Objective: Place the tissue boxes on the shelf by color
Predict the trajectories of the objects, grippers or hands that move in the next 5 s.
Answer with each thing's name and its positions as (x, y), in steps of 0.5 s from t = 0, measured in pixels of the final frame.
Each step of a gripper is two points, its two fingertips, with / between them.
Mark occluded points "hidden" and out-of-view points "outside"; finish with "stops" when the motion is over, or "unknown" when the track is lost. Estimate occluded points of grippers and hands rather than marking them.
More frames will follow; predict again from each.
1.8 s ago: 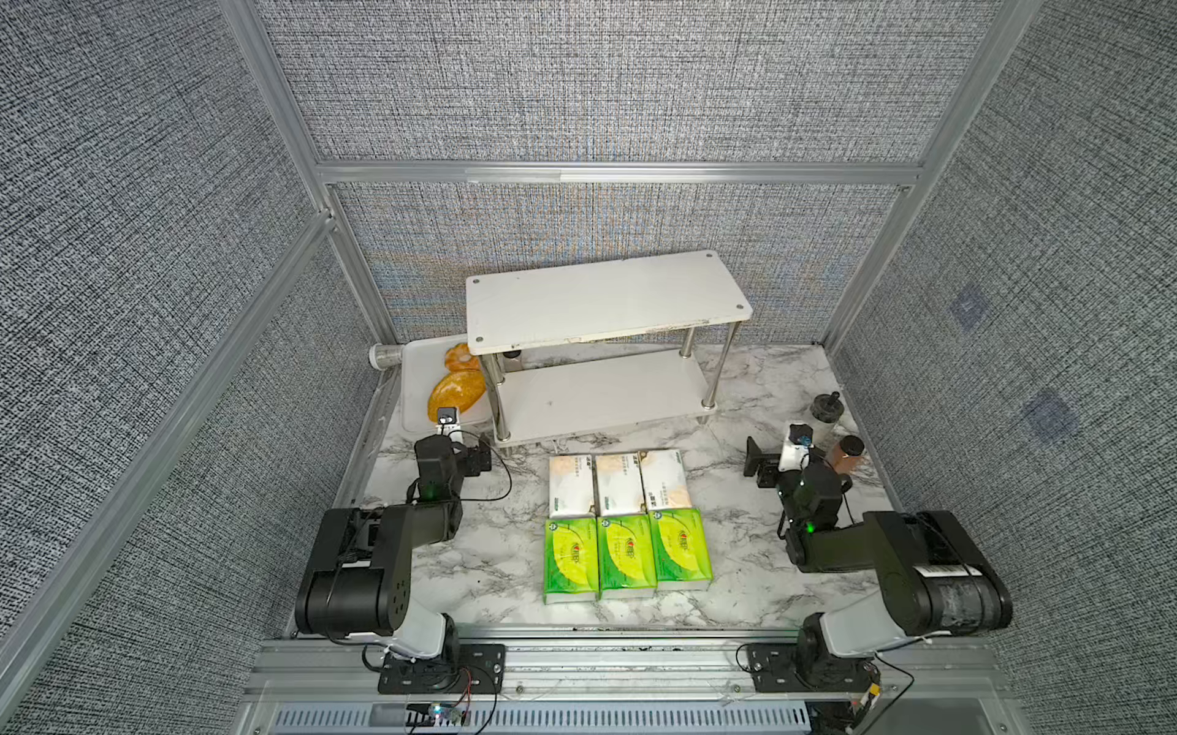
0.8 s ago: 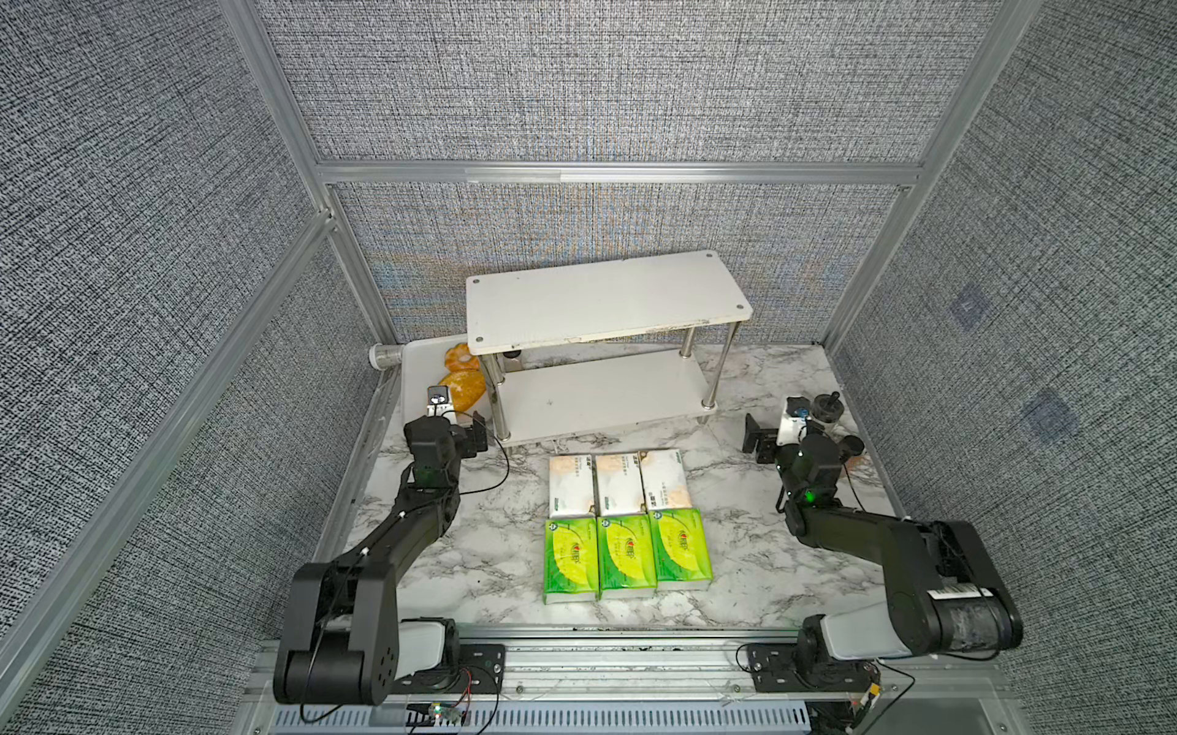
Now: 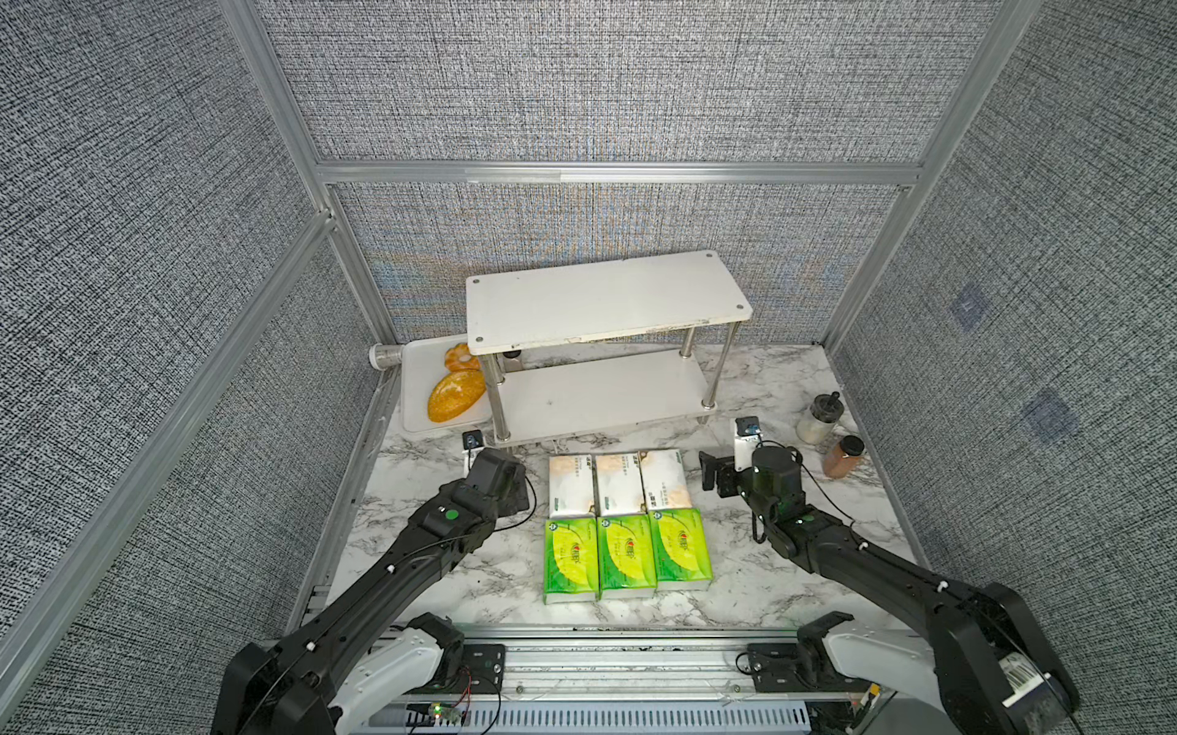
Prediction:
white tissue pack: (572, 485) (572, 485) (572, 485) (572, 485) (572, 485) (571, 483) (570, 462) (563, 428) (552, 406) (545, 402) (542, 401)
robot's left gripper: (466, 490)/(515, 481) (540, 487)/(588, 490) (552, 488)/(597, 488) (548, 492)/(593, 491) (547, 494)/(591, 493) (549, 494)/(586, 494) (552, 466)/(591, 465) (550, 423)/(587, 421) (538, 409)/(573, 406) (528, 407)/(563, 404) (526, 404)/(565, 400)
robot's right gripper: (701, 453)/(746, 447) (672, 468)/(714, 462) (674, 472)/(716, 468) (676, 475)/(719, 470) (677, 476)/(719, 472) (679, 475)/(721, 472) (679, 469)/(721, 465) (676, 467)/(718, 463) (674, 468)/(716, 464) stops

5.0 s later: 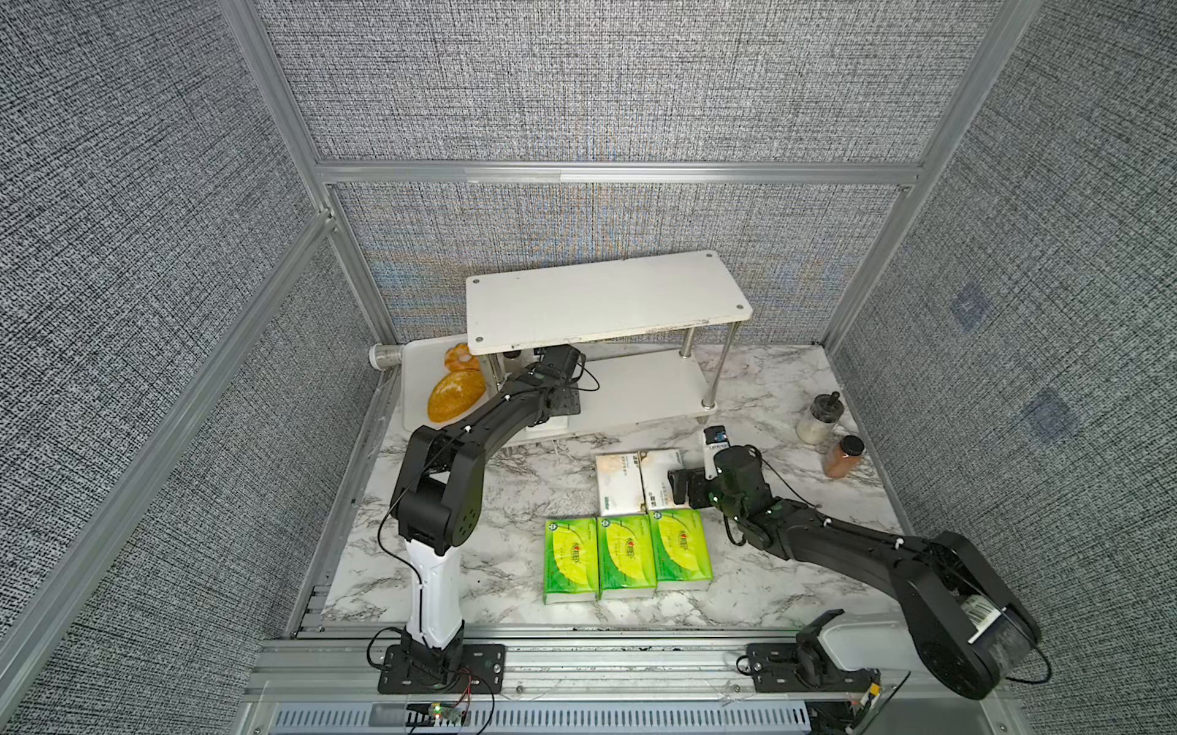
white tissue pack: (620, 483) (620, 483) (620, 483) (620, 483) (620, 483) (620, 483) (620, 483) (620, 483) (626, 448) (628, 414) (622, 396)
robot's left gripper: (526, 404)/(565, 400) (530, 402)/(574, 401) (532, 415)/(576, 413) (541, 430)/(586, 430) (577, 460)/(623, 463) (602, 480)/(647, 483) (595, 483)/(640, 483) (596, 492)/(640, 493) (603, 473)/(642, 473) (615, 418)/(654, 416) (606, 407)/(643, 404)

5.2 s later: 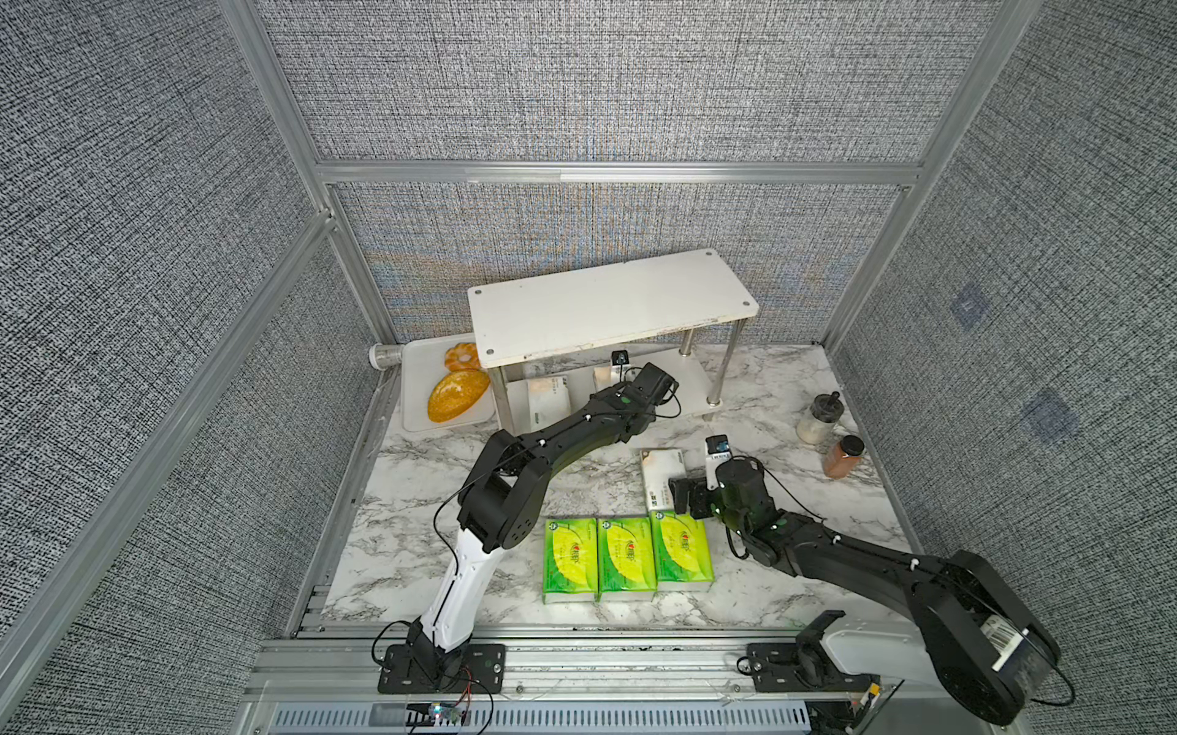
white tissue pack: (664, 480) (664, 480) (664, 480) (664, 480) (664, 480) (664, 480) (663, 480) (660, 479) (678, 476) (706, 465) (697, 437)
robot's left gripper: (601, 404)/(637, 400) (596, 396)/(634, 391) (599, 394)/(639, 390) (600, 397)/(641, 391) (605, 397)/(647, 393) (591, 425)/(635, 427) (568, 473)/(612, 475) (560, 491)/(604, 491) (554, 490)/(598, 488) stops
robot's right gripper: (670, 481)/(712, 475) (670, 482)/(711, 476) (671, 479)/(712, 474) (672, 482)/(714, 476) (672, 481)/(714, 476) (655, 483)/(696, 475) (644, 484)/(684, 476) (641, 486)/(682, 478) (663, 483)/(694, 479) (695, 470)/(725, 469) (685, 438)/(716, 434)

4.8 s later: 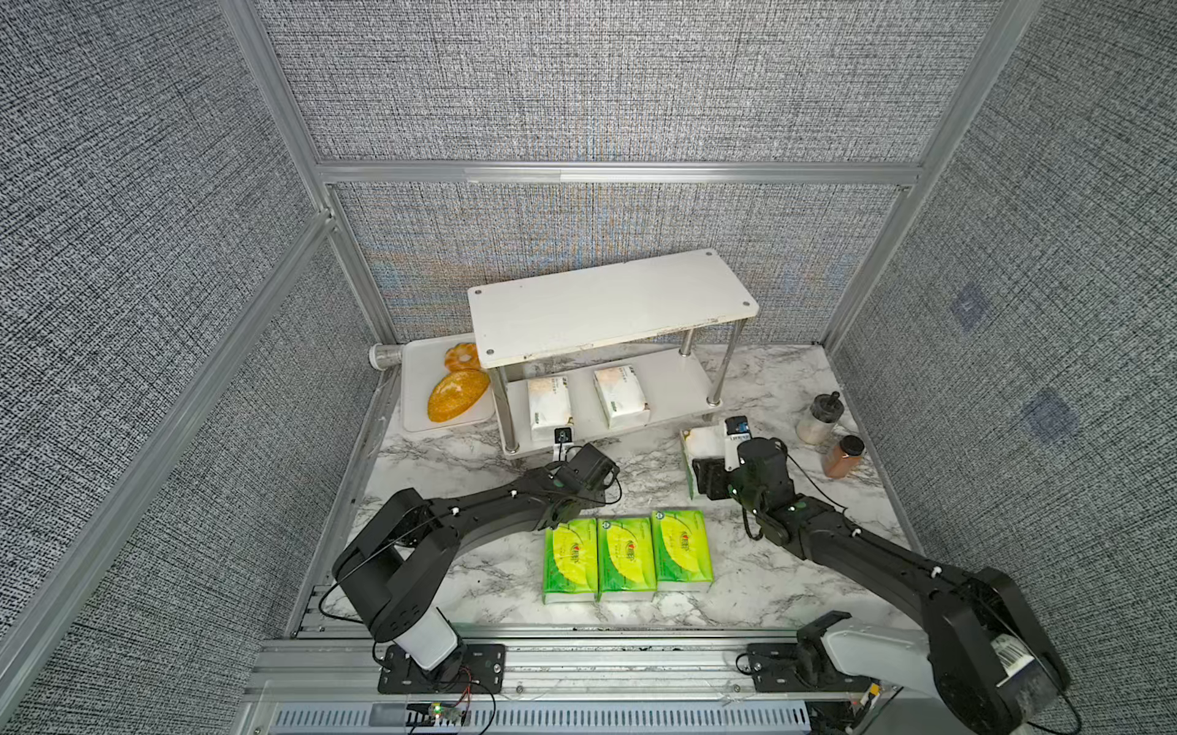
white tissue pack: (706, 459) (684, 404) (679, 382) stops
robot's left gripper: (548, 487)/(591, 484) (544, 498)/(587, 495) (544, 500)/(587, 498) (544, 500)/(587, 497) (546, 499)/(589, 496) (544, 497)/(588, 494) (542, 497)/(586, 494) (542, 494)/(586, 491) (536, 498)/(580, 493) (525, 501)/(570, 495) (518, 502)/(563, 494)
robot's right gripper: (694, 462)/(725, 459) (673, 411)/(703, 405) (665, 388)/(695, 381) (665, 384)/(695, 376) (662, 375)/(700, 365) (659, 391)/(693, 381) (664, 382)/(694, 374) (660, 372)/(697, 363) (623, 401)/(654, 392) (609, 401)/(637, 395) (617, 394)/(638, 385)

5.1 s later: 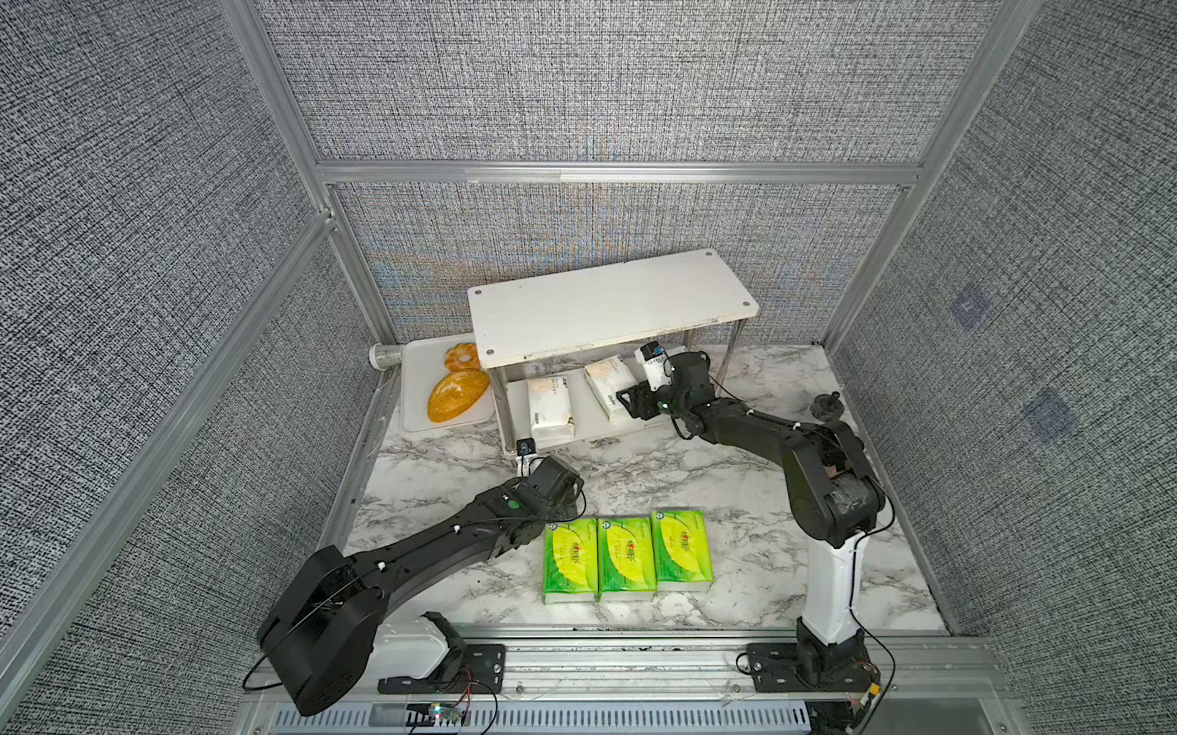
robot's left gripper: (519, 500)/(564, 492) (518, 491)/(564, 483) (513, 496)/(559, 487) (508, 493)/(554, 483) (497, 522)/(542, 510) (484, 534)/(529, 518) (478, 533)/(524, 516) (478, 527)/(523, 510) (487, 522)/(533, 508) (514, 514)/(560, 508) (520, 510)/(565, 505)
robot's right gripper: (617, 395)/(639, 386) (613, 397)/(634, 393) (616, 395)/(637, 395) (618, 382)/(645, 381) (571, 399)/(598, 393) (546, 402)/(572, 399) (540, 400)/(561, 398) (544, 397)/(567, 395) (560, 408)/(585, 404) (641, 486)/(675, 483) (654, 525)/(690, 521)

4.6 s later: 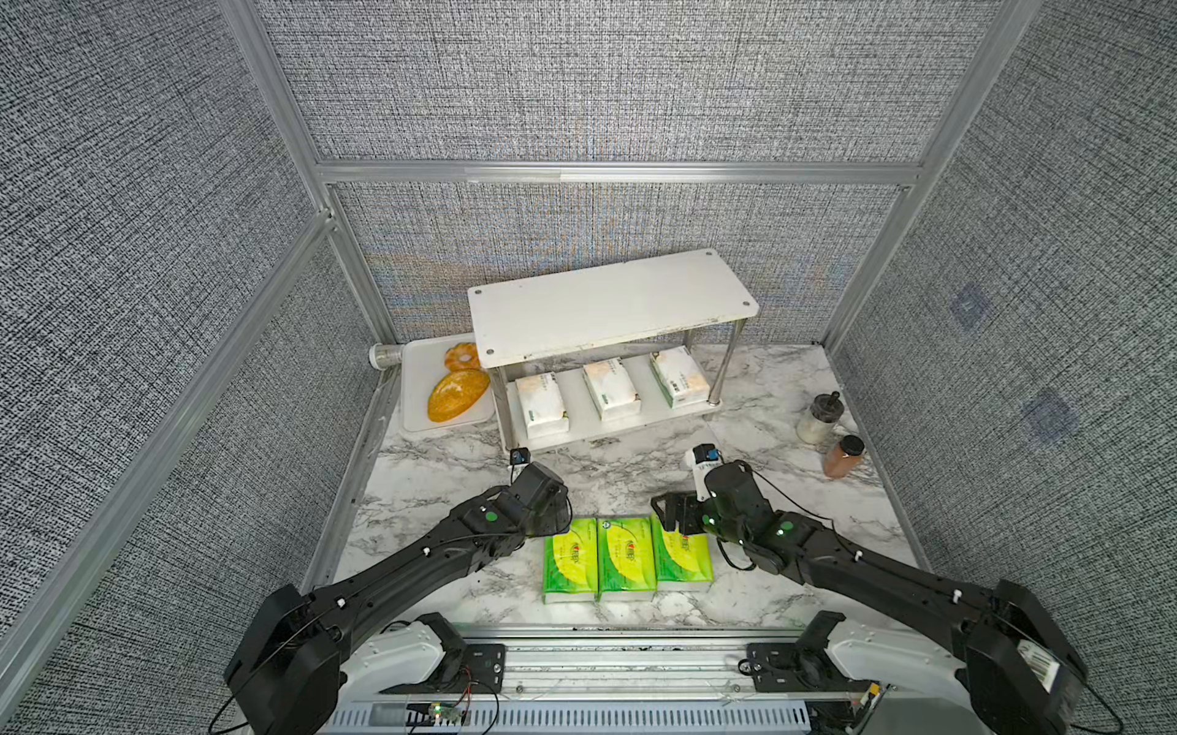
green tissue pack: (680, 548) (681, 552) (682, 556) (676, 547) (692, 507) (698, 502) (701, 500) (704, 497) (708, 484) (691, 439) (594, 311)
robot's left gripper: (516, 513)/(561, 508) (520, 508)/(566, 503) (526, 499)/(572, 496) (568, 489)/(614, 491) (633, 481)/(676, 481) (652, 496)/(691, 492) (673, 496)/(707, 488) (675, 495)/(696, 487) (689, 478)/(714, 476) (677, 423)/(707, 426) (571, 292)/(604, 285)
robot's right gripper: (652, 501)/(687, 498) (653, 523)/(689, 520) (667, 526)/(707, 524) (669, 538)/(693, 538) (689, 492)/(708, 496) (700, 490)/(714, 494) (701, 487)/(715, 492) (701, 484)/(720, 491) (721, 443)/(748, 452) (728, 441)/(756, 451) (715, 451)/(743, 459)

